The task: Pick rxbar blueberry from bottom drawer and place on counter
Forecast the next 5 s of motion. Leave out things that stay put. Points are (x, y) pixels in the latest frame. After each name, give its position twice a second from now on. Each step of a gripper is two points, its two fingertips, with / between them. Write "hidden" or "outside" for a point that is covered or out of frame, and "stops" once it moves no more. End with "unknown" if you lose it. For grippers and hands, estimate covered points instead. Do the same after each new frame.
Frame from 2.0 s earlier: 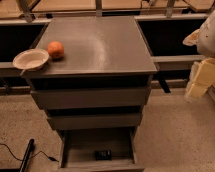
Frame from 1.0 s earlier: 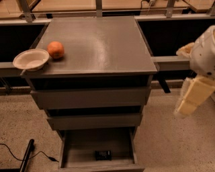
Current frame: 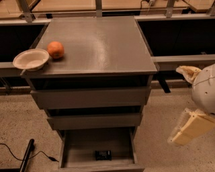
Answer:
robot gripper: (177, 70)/(170, 142) (165, 85)/(161, 146) (150, 98)/(147, 149) (143, 106)/(138, 149) (141, 110)/(136, 150) (136, 112)/(131, 150) (130, 117)/(127, 153) (126, 121)/(125, 156) (121, 125)/(122, 159) (117, 131)/(117, 160) (114, 135)/(114, 161)

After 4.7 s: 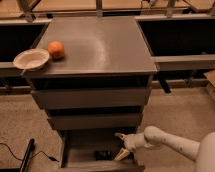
robot gripper: (115, 134)/(115, 160) (114, 135)/(114, 162) (113, 135)/(114, 162) (113, 134)/(114, 162) (113, 133)/(114, 162) (112, 134)/(112, 161) (109, 136)/(110, 160) (107, 140)/(108, 158) (106, 142)/(106, 160) (104, 144)/(105, 161) (103, 147)/(103, 160)

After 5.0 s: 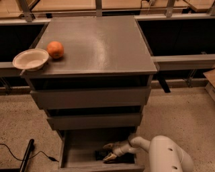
robot gripper: (103, 147)/(103, 160) (103, 149)/(103, 158) (103, 151)/(103, 156) (103, 152)/(103, 156) (103, 148)/(104, 160) (104, 145)/(105, 163) (103, 145)/(104, 163) (103, 148)/(103, 161) (103, 151)/(103, 158) (103, 152)/(104, 156) (104, 151)/(105, 154)

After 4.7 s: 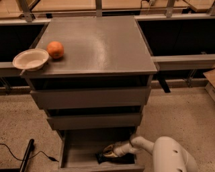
dark blue rxbar blueberry bar: (104, 157) (105, 155) (107, 152) (107, 150) (107, 145) (109, 141) (110, 135) (111, 129) (113, 122) (113, 118) (115, 109)
robot gripper: (103, 152)/(104, 155) (105, 150)/(105, 153) (106, 148)/(107, 150) (108, 145)/(108, 147) (108, 141)/(108, 143) (109, 136)/(109, 138) (110, 130)/(111, 132) (111, 125)/(111, 126) (114, 117)/(114, 119) (114, 113)/(114, 115) (117, 104)/(117, 106)

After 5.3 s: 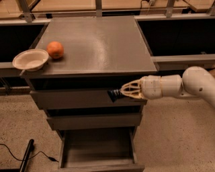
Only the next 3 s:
dark blue rxbar blueberry bar: (119, 94) (122, 81) (126, 68) (127, 57) (126, 53) (125, 53) (124, 59)
robot gripper: (120, 90)/(121, 91) (124, 75)/(124, 77) (127, 62)/(127, 65) (127, 52)/(127, 54) (126, 47)/(126, 49) (124, 42)/(125, 51) (124, 34)/(124, 60)

